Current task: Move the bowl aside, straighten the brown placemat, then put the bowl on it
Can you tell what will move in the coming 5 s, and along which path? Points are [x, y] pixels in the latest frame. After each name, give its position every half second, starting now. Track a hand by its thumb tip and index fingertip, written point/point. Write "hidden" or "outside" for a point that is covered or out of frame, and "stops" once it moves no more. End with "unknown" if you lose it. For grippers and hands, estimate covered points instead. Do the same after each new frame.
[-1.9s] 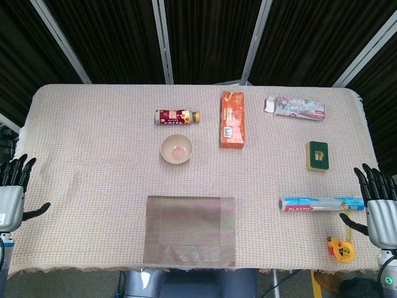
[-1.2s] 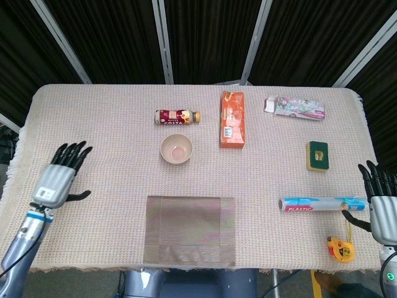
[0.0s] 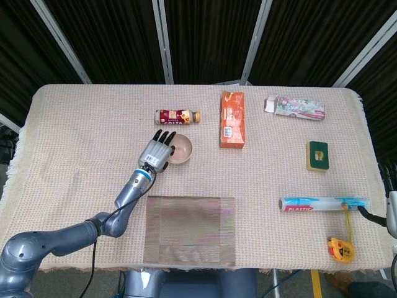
beige bowl: [177, 149] [171, 146] [120, 135] [83, 148] [69, 158] [70, 162] stops
left robot hand: [168, 162]/[174, 150] [163, 156]/[167, 147] [112, 145]/[114, 136] [74, 158]/[75, 149] [78, 175]/[81, 148] [113, 217]/[124, 192] [132, 249]/[144, 236] [140, 260]/[152, 251] [144, 261]/[155, 253] stops
right robot hand: [359, 207]/[380, 163] [358, 208]/[379, 163] [350, 212]/[369, 165] [349, 214]/[368, 167] [349, 215]/[368, 168] [351, 215]/[370, 168] [351, 215]/[369, 168] [351, 214]/[370, 168] [353, 214]/[371, 167] stops

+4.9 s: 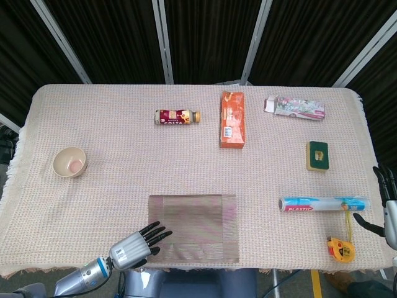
brown placemat: [193, 228] [193, 228] [193, 228] [193, 228] [192, 226] [183, 205] [180, 195] stops
left robot hand: [147, 261]/[157, 253] [149, 260]/[159, 253] [152, 258]/[158, 253] [155, 254]/[160, 250] [165, 202]/[167, 198] [140, 159]/[141, 154] [108, 157]/[104, 133] [72, 183]/[58, 137] [58, 201]/[45, 155] stops
right robot hand: [354, 214]/[373, 167] [354, 214]/[374, 167] [354, 214]/[374, 167] [354, 214]/[374, 167] [352, 213]/[370, 166] [350, 213]/[368, 166] [336, 215]/[346, 169] [303, 227]/[293, 183] [272, 243]/[245, 210] [247, 250]/[219, 223] [237, 250]/[210, 225]

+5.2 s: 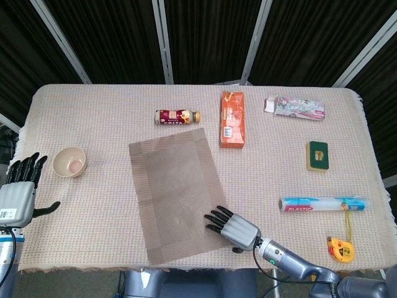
brown placemat: [180, 195] [180, 195] [179, 193] [182, 196] [192, 204] [221, 196] [230, 190] stops
left robot hand: [60, 202]/[47, 156] [61, 203]/[48, 157] [61, 203]/[48, 157] [61, 204]/[50, 158] [63, 205]/[51, 159] [61, 205]/[49, 159] [64, 205]/[53, 159] [74, 204]/[69, 160] [118, 197]/[130, 160] [150, 193]/[166, 167] [162, 196]/[179, 173]
right robot hand: [233, 250]/[206, 226] [233, 245]/[207, 222] [228, 240]/[207, 221] [224, 234]/[218, 227] [239, 238]/[231, 232] [265, 194]/[254, 181] [273, 174]/[258, 159] [297, 172]/[278, 144] [314, 201]/[320, 155] [322, 211]/[335, 166] [323, 210]/[337, 165]

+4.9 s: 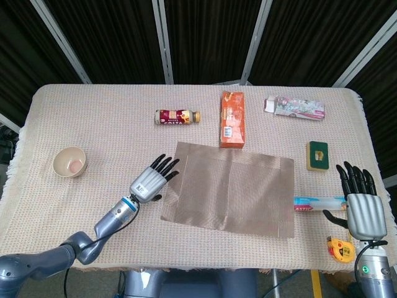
brown placemat: [230, 190] [230, 190] [234, 190] [237, 190] [238, 189] [234, 190] [219, 195] [192, 204] [181, 205] stops
left robot hand: [161, 196]/[179, 172] [166, 196]/[182, 176] [169, 198]/[185, 180] [173, 199]/[187, 184] [177, 199]/[187, 189] [175, 198]/[182, 191] [160, 205]/[166, 197] [131, 222]/[135, 215] [118, 222]/[125, 208] [94, 210]/[101, 177] [74, 194]/[78, 161]

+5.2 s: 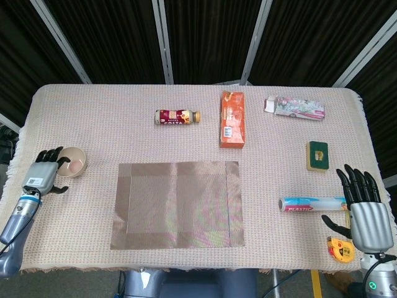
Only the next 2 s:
beige bowl: [70, 162] [71, 161] [105, 163] [162, 179] [189, 199]
left robot hand: [68, 188]/[69, 161] [70, 176]/[71, 170] [96, 174]/[98, 167] [150, 191]/[152, 185] [177, 209]/[181, 204]
right robot hand: [322, 215]/[337, 169] [323, 215]/[337, 169] [324, 215]/[340, 168] [328, 213]/[345, 167] [331, 212]/[349, 166]

